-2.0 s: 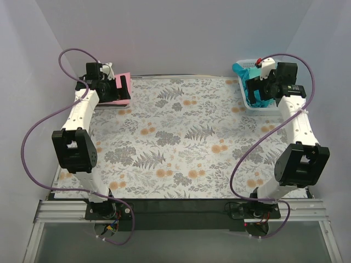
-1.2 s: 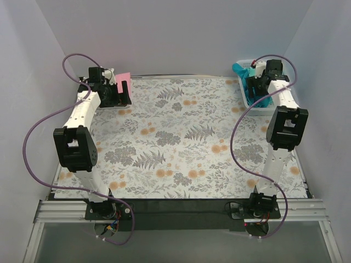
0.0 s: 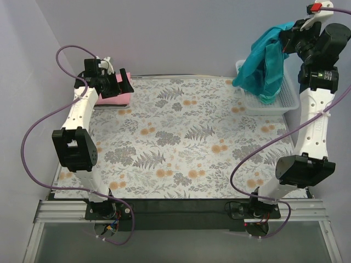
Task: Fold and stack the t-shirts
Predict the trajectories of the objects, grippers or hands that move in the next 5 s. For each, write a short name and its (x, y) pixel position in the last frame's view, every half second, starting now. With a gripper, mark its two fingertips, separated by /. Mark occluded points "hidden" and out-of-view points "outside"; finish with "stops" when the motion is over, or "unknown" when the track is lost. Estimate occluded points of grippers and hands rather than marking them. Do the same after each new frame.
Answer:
teal t-shirt: (265, 65) (219, 104) (173, 142) (173, 142) (173, 142) (181, 130) (189, 79) (183, 122) (185, 132) (185, 100) (203, 103)
robot's left gripper: (117, 95)/(134, 90) (119, 87)/(135, 83) (135, 121)/(149, 126) (150, 152)/(154, 160) (147, 169)/(148, 173) (140, 128)/(141, 129) (126, 59)/(128, 60) (132, 144)/(133, 146) (134, 163)/(134, 164) (130, 75)/(131, 76) (120, 92)/(122, 93)
robot's right gripper: (280, 31)/(282, 31) (213, 68)/(216, 65) (207, 119)/(218, 109) (207, 147)/(214, 140) (210, 151)/(211, 150) (224, 118)/(225, 118) (243, 53)/(244, 52) (238, 136)/(238, 135) (235, 153)/(236, 152) (241, 74)/(242, 72) (273, 74)/(275, 72)

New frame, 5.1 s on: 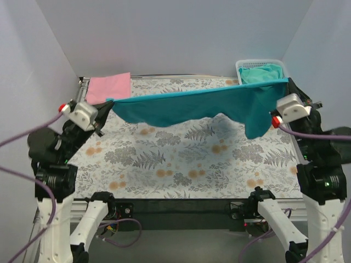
teal t-shirt: (207, 105) (197, 146) (191, 152) (186, 149) (184, 147) stops
robot's left gripper: (112, 98)/(114, 100) (110, 100)/(112, 101) (129, 110)/(130, 111) (128, 92)/(138, 94) (137, 107)/(143, 109) (142, 113)/(148, 114) (142, 113)/(148, 115) (142, 115)/(148, 116) (143, 118)/(149, 120) (143, 119)/(149, 120) (144, 114)/(151, 115)
robot's right gripper: (287, 76)/(289, 75) (271, 76)/(273, 75) (228, 96)/(229, 95) (223, 82)/(231, 73) (218, 107)/(222, 103) (211, 100)/(215, 97) (206, 105)/(213, 100) (205, 104)/(210, 100) (206, 106)/(207, 105) (200, 101)/(201, 100) (203, 101)/(208, 97)

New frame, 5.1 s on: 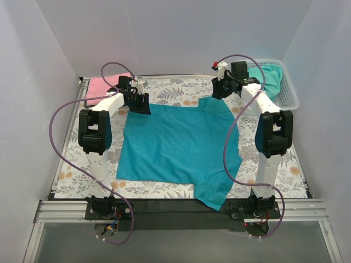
teal t-shirt: (184, 147) (182, 145) (182, 143) (182, 139) (183, 140) (186, 143) stops
robot's left gripper: (145, 113)/(151, 114) (143, 117)/(149, 117) (148, 102)/(154, 103) (144, 114)/(151, 115) (135, 136)/(142, 139) (138, 145)/(144, 150) (136, 102)/(144, 104) (135, 103)/(143, 104) (139, 103)/(146, 106) (140, 100)/(146, 104) (138, 101)/(142, 104)
robot's right gripper: (212, 96)/(217, 94) (219, 116)/(223, 114) (224, 94)/(229, 91) (221, 111)/(230, 102) (224, 134)/(230, 128) (229, 128)/(235, 121) (220, 91)/(230, 84) (220, 100)/(229, 96) (222, 100)/(223, 100) stops

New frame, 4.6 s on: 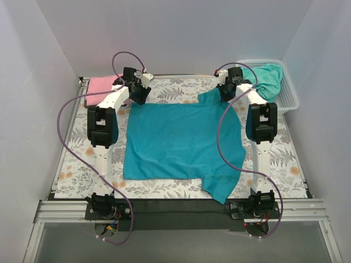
teal t-shirt: (187, 143) (187, 143) (187, 143) (188, 142) (188, 144) (188, 148) stops
robot's left gripper: (140, 99)/(145, 103) (137, 101)/(140, 104) (139, 103)/(140, 104) (137, 102)/(138, 103) (134, 105)/(135, 106) (133, 114)/(134, 115) (133, 119)/(134, 120) (133, 120)/(134, 121) (132, 125)/(133, 126) (131, 123)/(136, 130) (136, 112)/(143, 118)
robot's right gripper: (222, 100)/(223, 100) (223, 101)/(224, 100) (223, 100)/(224, 100) (225, 94)/(226, 93) (228, 101)/(229, 100) (229, 112)/(229, 111) (229, 120)/(230, 119) (228, 126)/(229, 126) (228, 130)/(229, 130) (227, 133)/(232, 128) (224, 122)/(231, 118)

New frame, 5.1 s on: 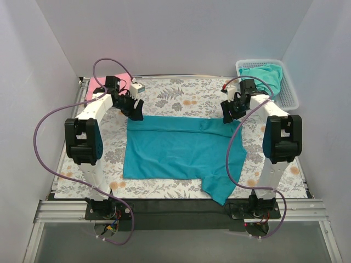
robot's left gripper: (136, 113)/(143, 119) (136, 115)/(143, 120) (136, 118)/(143, 123) (136, 124)/(142, 128) (136, 123)/(143, 128) stops
robot's right gripper: (224, 122)/(231, 119) (226, 122)/(226, 122) (228, 137)/(229, 136) (223, 151)/(224, 143) (213, 134)/(217, 129) (211, 141)/(213, 138) (206, 147)/(208, 144) (217, 135)/(220, 130) (217, 140)/(220, 136) (217, 141)/(217, 140) (211, 151)/(211, 150)

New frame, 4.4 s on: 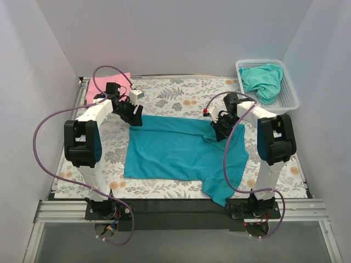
teal t-shirt: (188, 152) (188, 153) (188, 153) (188, 153) (191, 136) (190, 134) (190, 134) (190, 134) (188, 136) (186, 138) (186, 138)
robot's left gripper: (136, 120)/(143, 125) (136, 120)/(142, 125) (136, 117)/(143, 121) (138, 123)/(143, 125) (137, 116)/(142, 116) (139, 115)/(147, 117) (138, 119)/(144, 121) (134, 143)/(139, 147) (134, 157)/(137, 163) (129, 158)/(133, 164) (129, 158)/(133, 166)
robot's right gripper: (217, 141)/(218, 140) (211, 149)/(212, 149) (218, 136)/(220, 132) (230, 134)/(232, 132) (231, 113)/(233, 111) (220, 116)/(231, 103) (227, 125)/(231, 121) (233, 147)/(235, 141) (232, 160)/(235, 153) (235, 158)/(237, 151) (234, 168)/(235, 159)

